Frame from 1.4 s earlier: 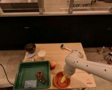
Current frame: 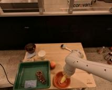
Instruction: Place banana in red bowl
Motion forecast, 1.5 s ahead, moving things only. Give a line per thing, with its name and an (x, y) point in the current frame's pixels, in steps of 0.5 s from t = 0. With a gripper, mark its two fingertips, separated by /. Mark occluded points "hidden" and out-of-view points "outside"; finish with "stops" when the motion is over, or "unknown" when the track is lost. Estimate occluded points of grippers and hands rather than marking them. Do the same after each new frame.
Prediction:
yellow banana: (64, 78) (63, 79) (62, 81) (61, 81)
robot's right gripper: (67, 77)/(64, 75) (69, 80)/(60, 73) (67, 82)/(55, 75) (65, 83)/(53, 77)

